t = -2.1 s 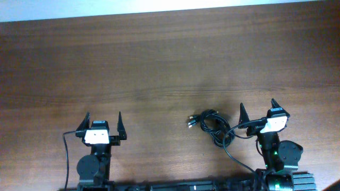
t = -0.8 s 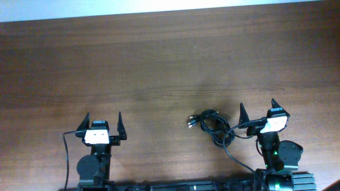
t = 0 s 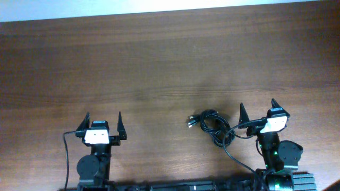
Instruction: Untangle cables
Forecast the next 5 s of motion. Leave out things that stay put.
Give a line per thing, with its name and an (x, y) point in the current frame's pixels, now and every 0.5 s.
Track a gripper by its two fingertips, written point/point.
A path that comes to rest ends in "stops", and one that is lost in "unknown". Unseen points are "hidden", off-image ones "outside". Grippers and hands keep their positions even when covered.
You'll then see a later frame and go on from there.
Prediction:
robot's left gripper: (90, 113)/(119, 112) (90, 113)/(119, 112) (90, 113)/(120, 112) (90, 113)/(119, 112) (90, 113)/(119, 112) (93, 115)/(121, 114) (87, 107)/(117, 106) (97, 100)/(126, 102) (99, 95)/(128, 97) (111, 92)/(138, 94) (126, 94)/(152, 99)

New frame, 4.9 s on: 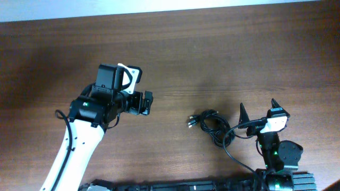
robot's left gripper: (126, 94)/(152, 99) (127, 94)/(153, 99) (127, 92)/(153, 97) (127, 91)/(153, 96) (127, 90)/(153, 95) (134, 90)/(159, 96) (140, 92)/(164, 99) stops
robot's right gripper: (242, 103)/(270, 99) (242, 103)/(270, 99) (242, 103)/(270, 99) (242, 103)/(270, 99) (242, 103)/(270, 99) (242, 103)/(270, 99) (241, 104)/(269, 99) (232, 111)/(256, 104) (233, 110)/(257, 105) (224, 110)/(244, 110) (221, 119)/(240, 120)

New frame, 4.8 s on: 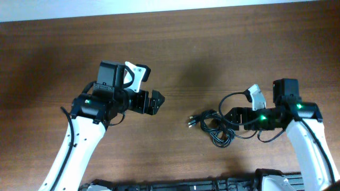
black cable bundle: (214, 127) (214, 127) (214, 127) (211, 128) (209, 112) (208, 91) (207, 74) (206, 57) (201, 55) (199, 60) (199, 62)
robot's left gripper: (141, 93)/(164, 99) (141, 93)/(164, 99) (141, 91)/(164, 98) (141, 91)/(164, 98) (144, 93)/(167, 99) (158, 83)/(178, 86) (190, 70)/(205, 83) (194, 57)/(208, 75) (196, 51)/(208, 70) (201, 59)/(202, 60) (201, 60)/(202, 60)
robot's right gripper: (222, 120)/(241, 121) (220, 116)/(239, 119) (215, 123)/(233, 126) (218, 126)/(218, 126) (217, 119)/(217, 119) (222, 78)/(222, 78) (222, 53)/(222, 53) (217, 57)/(217, 57) (213, 63)/(213, 63) (209, 67)/(211, 64) (209, 64)/(213, 57)

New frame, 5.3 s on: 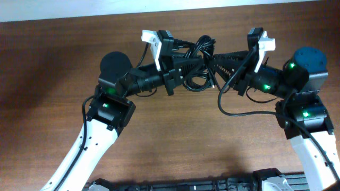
black cable bundle: (199, 63) (199, 61) (197, 57) (194, 55) (194, 60) (207, 66) (210, 68) (205, 66) (201, 65) (201, 74) (206, 94)
robot's left gripper: (203, 60)/(203, 61) (203, 58)/(203, 59) (192, 49)/(192, 49) (188, 47)/(189, 48) (193, 56)/(194, 57) (209, 67)/(209, 68) (214, 73)/(214, 74) (209, 69)/(209, 69) (199, 61)/(200, 61) (202, 73)/(202, 74) (207, 100)/(207, 102)
robot's right gripper: (210, 62)/(212, 58) (212, 62)/(212, 62) (217, 66)/(217, 66) (225, 70)/(231, 67) (221, 73)/(233, 66) (221, 75)/(233, 68) (229, 72)/(244, 70) (238, 72)/(253, 73) (238, 71)/(256, 69) (224, 87)/(244, 70) (218, 100)/(235, 75)

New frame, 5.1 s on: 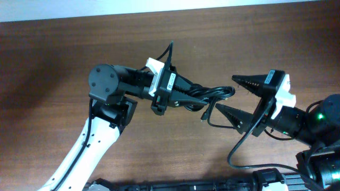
black cable bundle: (207, 99) (209, 97) (208, 87) (210, 86) (217, 89) (215, 91) (212, 92) (191, 78) (198, 90) (206, 91) (218, 98)
robot's left gripper: (207, 101)/(207, 102) (208, 99)/(207, 101) (211, 77)/(211, 78) (210, 79)/(210, 80) (218, 85)/(218, 86) (220, 91)/(220, 92) (217, 98)/(217, 99) (188, 77)/(188, 78) (199, 88)/(199, 90) (206, 91)/(206, 92) (216, 103)/(216, 104)
robot's right gripper: (217, 104)/(231, 79) (219, 101)/(221, 96) (218, 107)/(220, 99) (216, 118)/(221, 91) (216, 119)/(223, 87) (216, 105)/(236, 65) (224, 85)/(254, 50) (232, 78)/(266, 52) (227, 87)/(257, 58) (227, 86)/(258, 57) (234, 76)/(269, 48)

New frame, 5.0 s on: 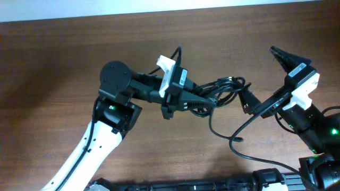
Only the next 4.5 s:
black cable bundle: (218, 98) (228, 93) (220, 85) (211, 77) (205, 76) (204, 83) (202, 90) (203, 90) (207, 93) (212, 98)
robot's left gripper: (216, 103)/(216, 104) (217, 104)/(216, 106) (207, 87)/(207, 88) (207, 75)/(207, 76) (206, 79)/(206, 80) (206, 86)/(206, 87) (206, 86)/(206, 87) (206, 85)/(206, 86) (208, 85)/(208, 86) (221, 100)/(221, 101)
robot's right gripper: (234, 76)/(269, 48) (277, 47)/(322, 45) (250, 72)/(287, 64) (222, 101)/(247, 77) (229, 84)/(260, 58) (243, 70)/(281, 52) (226, 89)/(254, 64) (224, 94)/(250, 70) (222, 95)/(248, 69) (231, 84)/(234, 80)

